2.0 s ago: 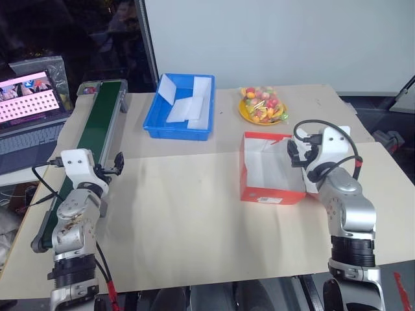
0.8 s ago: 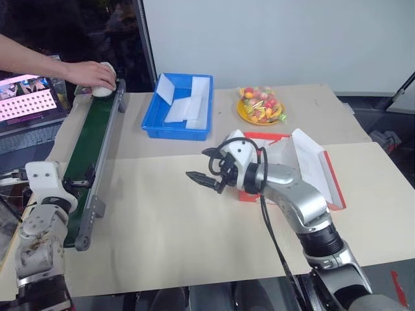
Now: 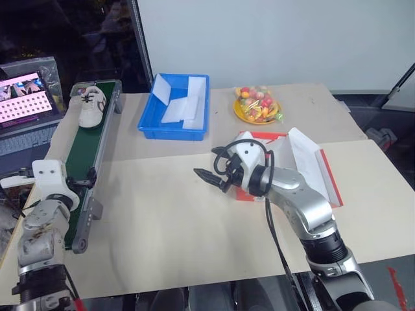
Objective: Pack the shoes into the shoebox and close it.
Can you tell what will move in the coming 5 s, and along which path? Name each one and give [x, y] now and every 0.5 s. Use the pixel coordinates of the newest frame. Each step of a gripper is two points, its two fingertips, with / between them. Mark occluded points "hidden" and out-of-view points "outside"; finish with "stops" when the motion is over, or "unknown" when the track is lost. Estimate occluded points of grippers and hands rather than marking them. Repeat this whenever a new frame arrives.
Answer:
white sneaker with brown laces: [93, 107] [85, 127] [78, 150] [79, 162] [82, 158] [160, 139] [200, 142] [205, 141] [210, 139] [211, 135] [211, 132]
left gripper: [53, 168]/[93, 167] [36, 154]/[74, 152] [43, 158]/[79, 156] [64, 167]/[89, 167] [69, 164]/[89, 165] [146, 143]/[162, 147] [186, 144]/[200, 150] [191, 142]/[205, 148] [196, 140]/[210, 147] [196, 137]/[210, 143] [194, 133]/[209, 140]
right gripper: [211, 150]/[193, 169] [213, 151]/[194, 169] [214, 150]/[195, 168] [215, 148]/[196, 166] [216, 147]/[195, 164] [217, 124]/[216, 134] [216, 121]/[220, 129] [211, 123]/[216, 132] [207, 126]/[212, 135] [208, 124]/[212, 132] [211, 123]/[214, 129]

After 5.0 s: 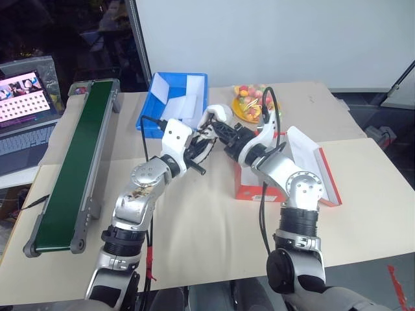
white sneaker with brown laces: [211, 132] [212, 128] [267, 104] [286, 136] [286, 163] [277, 166] [268, 169] stops
white sneaker with brown laces: hidden hidden hidden hidden hidden hidden hidden hidden [95, 83] [91, 100] [85, 117]
left gripper: [194, 133]/[209, 140] [197, 128]/[220, 143] [204, 134]/[222, 148] [221, 155]/[233, 175] [227, 160]/[237, 181] [227, 158]/[237, 179] [226, 155]/[236, 176] [143, 154]/[167, 164] [60, 154]/[97, 152] [55, 155]/[92, 154] [55, 159]/[92, 157]
right gripper: [211, 123]/[214, 129] [213, 120]/[215, 126] [267, 93]/[268, 98] [283, 122]/[284, 126] [280, 148]/[282, 151] [271, 140]/[274, 144] [254, 121]/[255, 124] [231, 147]/[233, 151] [208, 172]/[211, 178] [209, 172]/[211, 180] [218, 159]/[199, 179]

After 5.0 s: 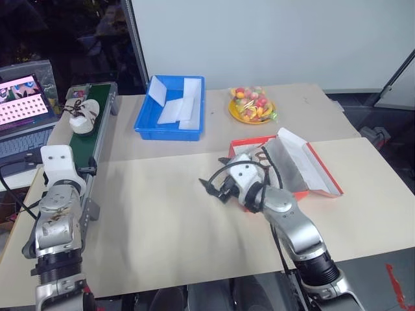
white sneaker with brown laces: [85, 117] [78, 137] [72, 155] [78, 158] [148, 137] [195, 126] [211, 126] [221, 119] [248, 106] [276, 93] [279, 113]
left gripper: [55, 159]/[92, 157] [54, 159]/[91, 157] [51, 166]/[78, 165] [62, 168]/[86, 168] [127, 151]/[148, 153] [172, 140]/[191, 144] [186, 138]/[208, 146] [189, 137]/[210, 147] [194, 148]/[212, 167] [200, 160]/[215, 186] [205, 166]/[218, 195]
right gripper: [218, 159]/[199, 179] [197, 170]/[184, 196] [196, 162]/[181, 189] [198, 148]/[182, 174] [205, 132]/[202, 153] [209, 118]/[215, 137] [206, 116]/[212, 133] [215, 117]/[218, 124] [240, 105]/[242, 112] [265, 93]/[266, 99] [273, 110]/[274, 115]

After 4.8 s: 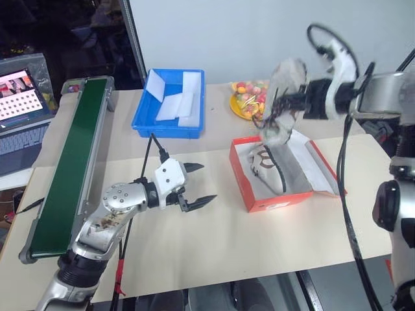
white sneaker with brown laces: [268, 168] [267, 168] [267, 168] [267, 168] [267, 168] [267, 165] [270, 161] [273, 161] [271, 160] [273, 155] [267, 144]
white sneaker with brown laces: [283, 102] [274, 128] [266, 154] [266, 169] [260, 174] [253, 173] [255, 171] [258, 171] [258, 170] [263, 167] [263, 157]
red shoebox with hinged lid: [281, 170] [281, 170] [281, 170] [282, 169] [280, 171] [277, 168] [279, 165] [282, 165] [281, 163] [281, 157] [274, 142]
left gripper: [204, 166]/[217, 195] [206, 166]/[219, 194] [207, 165]/[220, 193] [207, 162]/[222, 190] [208, 162]/[224, 190] [210, 161]/[225, 189] [207, 162]/[223, 189] [207, 163]/[222, 190] [213, 162]/[226, 190] [213, 159]/[228, 188] [212, 159]/[226, 187]
right gripper: [276, 100]/[277, 106] [268, 124]/[270, 129] [261, 148]/[263, 152] [262, 165]/[264, 169] [253, 170]/[256, 175] [244, 154]/[247, 159] [270, 158]/[273, 163] [300, 184]/[302, 188] [306, 196]/[307, 200] [320, 172]/[318, 181] [302, 115]/[303, 122]

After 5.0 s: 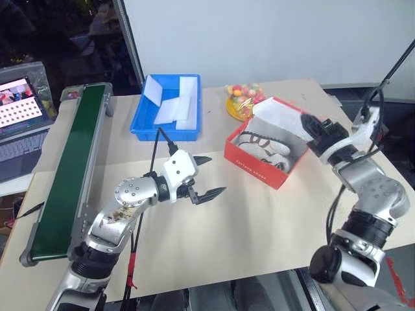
white sneaker with brown laces: [267, 144] [270, 144] [266, 162] [265, 166] [264, 166] [265, 167] [264, 168] [265, 168] [260, 166] [259, 165] [247, 154]
white sneaker with brown laces: [263, 157] [267, 159] [252, 172] [250, 175] [250, 175] [253, 175] [252, 175] [251, 176] [247, 175] [249, 176] [239, 167]
red shoebox with hinged lid: [274, 142] [278, 142] [277, 163] [276, 168] [276, 169] [277, 169] [276, 170] [277, 170] [273, 168] [270, 166] [264, 146]
left gripper: [212, 159]/[226, 187] [210, 157]/[225, 185] [211, 155]/[227, 183] [211, 155]/[227, 183] [211, 156]/[227, 183] [207, 157]/[224, 184] [206, 158]/[222, 185] [203, 159]/[220, 185] [202, 159]/[220, 185] [203, 155]/[221, 182] [202, 147]/[220, 174]
right gripper: [302, 115]/[303, 122] [301, 155]/[303, 159] [261, 181]/[264, 185] [261, 184]/[264, 188] [271, 182]/[273, 186] [285, 180]/[287, 184] [302, 182]/[304, 186] [327, 187]/[329, 190] [318, 200]/[321, 203] [305, 192]/[307, 195] [292, 160]/[293, 164]

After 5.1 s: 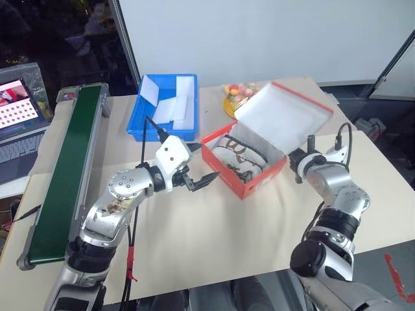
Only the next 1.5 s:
red shoebox with hinged lid: [263, 141] [247, 155] [241, 162] [243, 162]
left gripper: [202, 145]/[220, 172] [203, 146]/[220, 173] [181, 139]/[201, 161] [134, 126]/[163, 137]
right gripper: [289, 152]/[290, 157] [252, 155]/[254, 159] [242, 149]/[245, 156] [259, 131]/[263, 143]

